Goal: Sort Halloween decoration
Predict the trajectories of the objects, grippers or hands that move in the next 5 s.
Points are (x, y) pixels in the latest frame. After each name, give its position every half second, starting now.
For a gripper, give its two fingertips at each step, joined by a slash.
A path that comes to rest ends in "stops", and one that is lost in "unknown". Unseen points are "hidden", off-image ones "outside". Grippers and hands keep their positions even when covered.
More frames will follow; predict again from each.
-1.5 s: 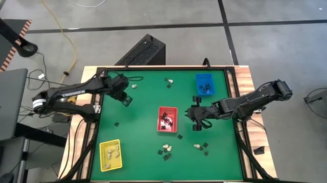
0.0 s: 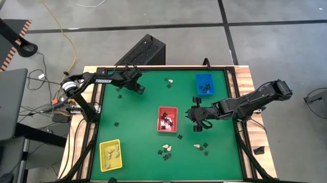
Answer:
small white skull: (197, 146) (197, 146) (197, 146) (197, 146) (197, 146) (197, 146) (197, 146) (197, 146) (197, 145) (195, 147) (191, 153)
robot's left gripper: (135, 86)/(137, 88) (135, 89)/(136, 89) (126, 110)/(127, 111) (115, 142)/(115, 144) (112, 149)/(113, 151) (114, 149)/(115, 152) (137, 143)/(136, 148) (162, 139)/(160, 144) (162, 138)/(159, 143) (161, 133)/(159, 138) (154, 125)/(153, 130)
robot's right gripper: (186, 117)/(186, 113) (186, 117)/(186, 113) (186, 117)/(186, 113) (186, 117)/(186, 113) (185, 117)/(185, 113) (185, 118)/(185, 115) (193, 140)/(193, 137) (198, 146)/(199, 143) (197, 151)/(199, 144) (196, 148)/(197, 145) (182, 152)/(182, 148)

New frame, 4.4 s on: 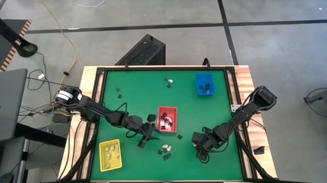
small white skull: (196, 145) (191, 153) hidden (192, 154) hidden hidden hidden hidden hidden hidden (153, 153)
robot's left gripper: (161, 134)/(160, 139) (157, 128)/(155, 134) (150, 125)/(148, 130) stops
robot's right gripper: (196, 149)/(197, 144) (187, 152)/(187, 149) (189, 159)/(188, 156) (193, 158)/(192, 155) (192, 157)/(190, 154) (189, 156)/(187, 153) (193, 161)/(188, 153) (194, 158)/(189, 150) (194, 155)/(191, 151) (187, 157)/(184, 153) (154, 155)/(152, 151)

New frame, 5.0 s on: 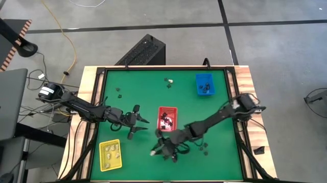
small white skull: (153, 153) (125, 156) (115, 155) (115, 153) (116, 151) stops
robot's left gripper: (149, 123)/(148, 128) (143, 116)/(143, 121) (139, 111)/(140, 116) (139, 111)/(140, 116) (139, 111)/(140, 116) (152, 135)/(150, 141) (166, 157)/(163, 161) (167, 157)/(164, 161) (166, 157)/(163, 161) (164, 157)/(162, 160) (165, 157)/(165, 157)
robot's right gripper: (154, 155)/(152, 151) (124, 158)/(122, 154) (115, 159)/(113, 155) (116, 159)/(113, 150) (160, 147)/(157, 138) (193, 140)/(191, 130) (188, 133)/(188, 123) (189, 129)/(189, 120) stops

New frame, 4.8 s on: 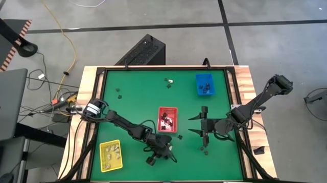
black toy spider: (166, 157) hidden hidden hidden hidden (168, 120) stops
robot's left gripper: (164, 158)/(164, 158) (168, 149)/(168, 149) (170, 120)/(170, 120) (168, 117)/(167, 122) (167, 144)/(164, 149) (169, 151)/(167, 155) (166, 149)/(164, 153) (168, 150)/(166, 154) (166, 150)/(166, 152) (172, 142)/(171, 144) (192, 90)/(192, 92)
robot's right gripper: (189, 129)/(189, 120) (189, 129)/(189, 120) (189, 129)/(189, 119) (189, 129)/(189, 119) (189, 129)/(189, 119) (189, 131)/(188, 121) (189, 131)/(188, 121) (189, 131)/(188, 121) (189, 131)/(188, 121) (190, 131)/(189, 121) (199, 125)/(199, 116)

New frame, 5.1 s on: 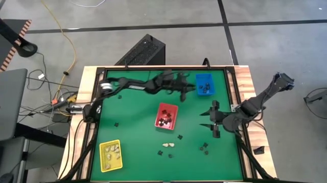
robot's left gripper: (195, 87)/(196, 89) (206, 77)/(207, 79) (203, 79)/(205, 82) (179, 68)/(181, 74) (150, 85)/(152, 90) (147, 105)/(148, 111) stops
robot's right gripper: (200, 125)/(201, 115) (204, 118)/(206, 109) (204, 118)/(206, 109) (204, 119)/(205, 110) (197, 117)/(199, 109) (202, 145)/(202, 137) (202, 151)/(203, 144) (202, 152)/(202, 146) (200, 146)/(200, 146) (193, 144)/(193, 139) (191, 144)/(192, 136)

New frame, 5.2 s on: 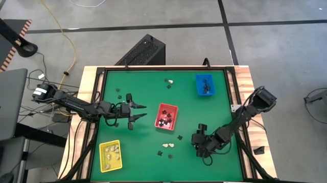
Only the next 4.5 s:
robot's left gripper: (147, 108)/(147, 114) (147, 108)/(147, 113) (147, 108)/(147, 113) (147, 108)/(147, 114) (147, 108)/(147, 114) (146, 107)/(147, 113) (132, 96)/(135, 99) (126, 95)/(130, 96) (118, 96)/(122, 97) (119, 96)/(123, 97)
robot's right gripper: (192, 143)/(193, 136) (193, 141)/(194, 138) (193, 122)/(194, 118) (201, 90)/(203, 87) (202, 86)/(207, 81) (187, 92)/(191, 87) (181, 108)/(183, 101) stops

